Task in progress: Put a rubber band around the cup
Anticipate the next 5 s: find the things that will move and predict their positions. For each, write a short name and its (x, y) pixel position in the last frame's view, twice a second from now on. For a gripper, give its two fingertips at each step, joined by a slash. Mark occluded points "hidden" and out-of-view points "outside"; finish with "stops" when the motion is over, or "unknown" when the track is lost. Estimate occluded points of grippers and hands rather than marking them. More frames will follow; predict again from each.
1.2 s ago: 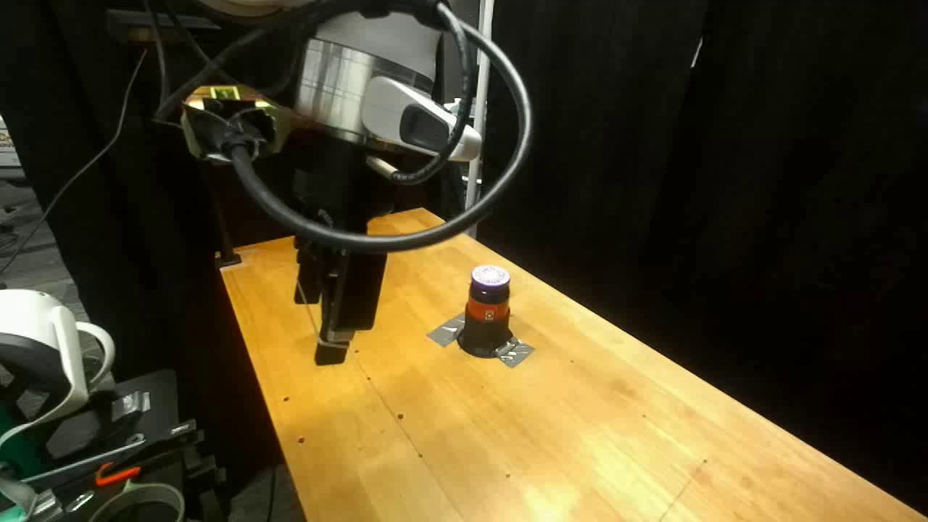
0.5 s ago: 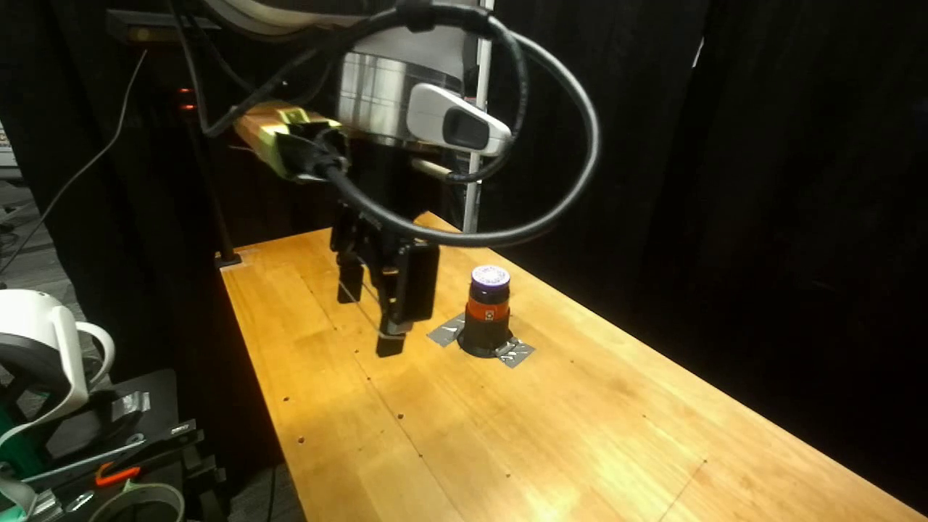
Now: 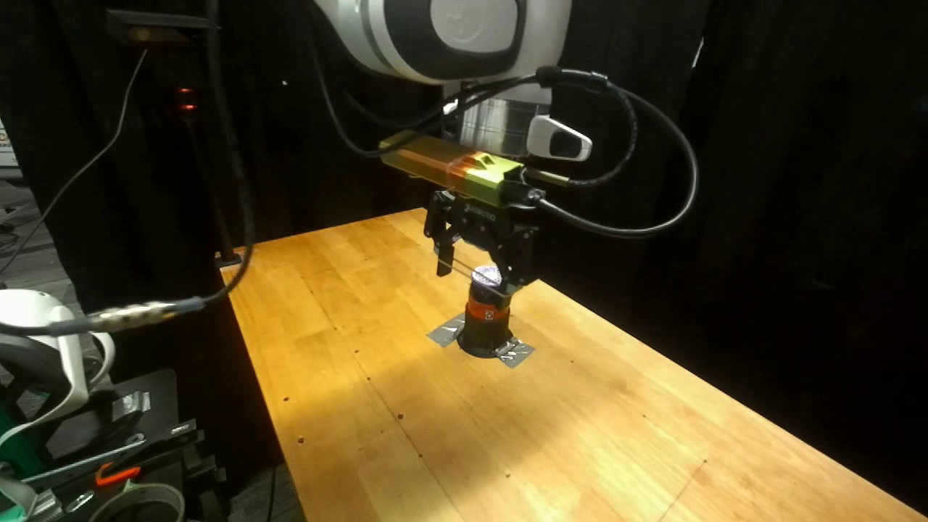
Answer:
thin rubber band: (474, 277) (488, 269) (492, 267) (496, 265) (495, 278) (490, 288) (482, 304) hidden hidden (484, 306) (485, 301)
gripper: (501, 309)/(445, 278) (512, 293)/(464, 267) (525, 287)/(480, 263) (517, 286)/(477, 263) (515, 298)/(475, 276) (509, 311)/(467, 293) (502, 324)/(458, 306) (502, 330)/(476, 321) (492, 337)/(485, 335) (492, 328)/(486, 327) (469, 317)/(464, 316)

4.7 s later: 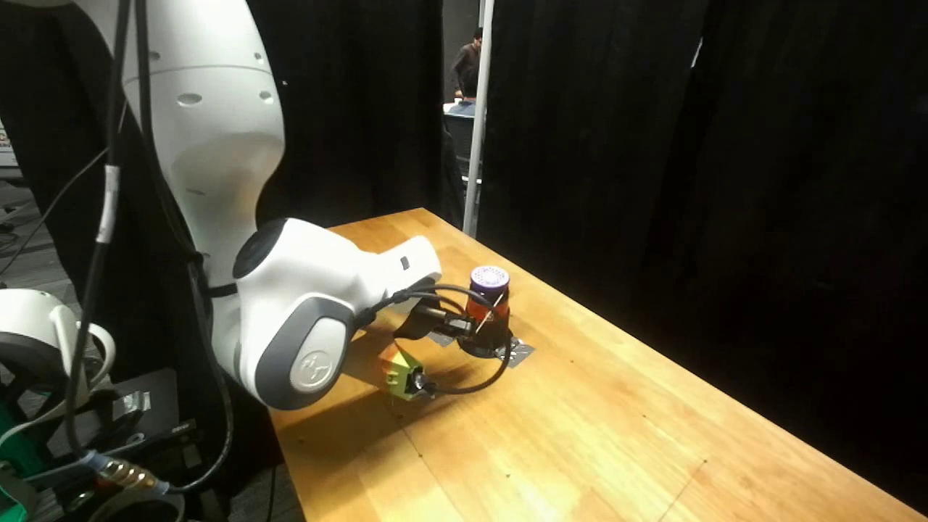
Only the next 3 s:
gripper: (474, 334)/(468, 333) (483, 297)/(477, 296) (485, 286)/(479, 286) (479, 253)/(477, 253) (467, 256)/(461, 256) (487, 267)/(457, 271) (484, 262)/(443, 267)

